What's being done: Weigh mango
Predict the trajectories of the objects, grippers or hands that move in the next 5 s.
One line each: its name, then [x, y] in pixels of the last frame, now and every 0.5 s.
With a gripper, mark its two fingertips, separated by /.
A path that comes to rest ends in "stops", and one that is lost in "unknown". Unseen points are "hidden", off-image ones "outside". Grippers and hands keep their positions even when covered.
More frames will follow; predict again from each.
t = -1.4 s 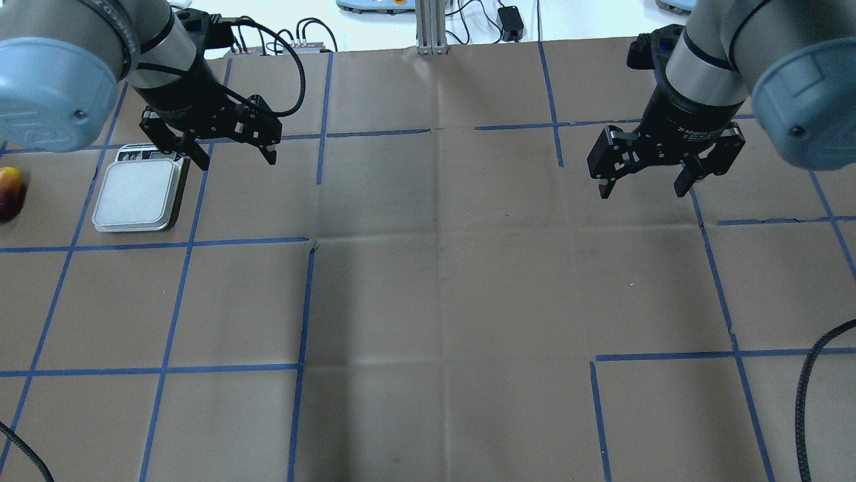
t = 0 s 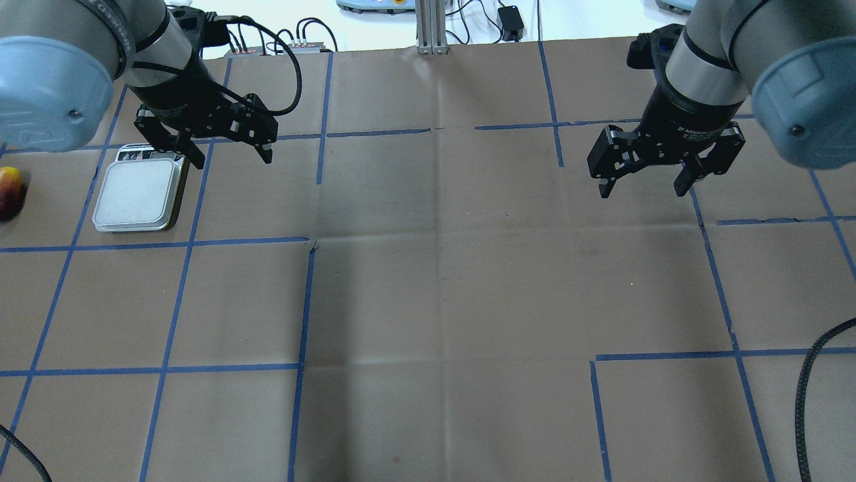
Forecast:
red-yellow mango: [7, 194] [7, 194] [7, 194] [7, 194] [7, 194] [7, 194] [7, 194] [8, 195] [8, 186] [62, 166] [109, 173]
robot's left gripper: [204, 164]/[266, 159] [201, 163]/[263, 159] [141, 155]/[200, 153] [2, 165]/[58, 159] outside/[3, 166] outside outside/[6, 178] outside/[17, 184] outside/[24, 170] [64, 161]/[91, 160] [103, 167]/[130, 168]

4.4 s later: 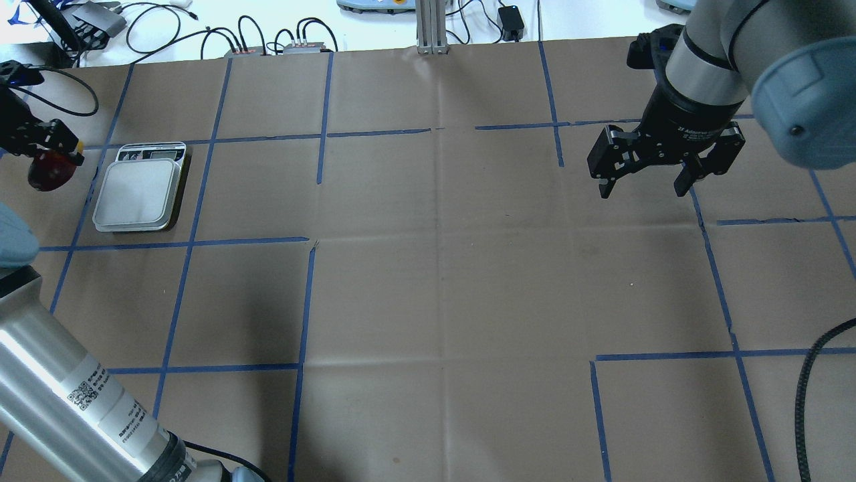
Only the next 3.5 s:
red-yellow mango: [55, 165] [103, 172] [118, 178] stops
robot's left gripper: [54, 160]/[81, 159] [100, 165]/[127, 167] [113, 173]/[140, 174] [111, 172]/[143, 173] [96, 159]/[140, 158] [136, 140]/[189, 139] [204, 138]/[263, 135] [224, 140]/[284, 139]

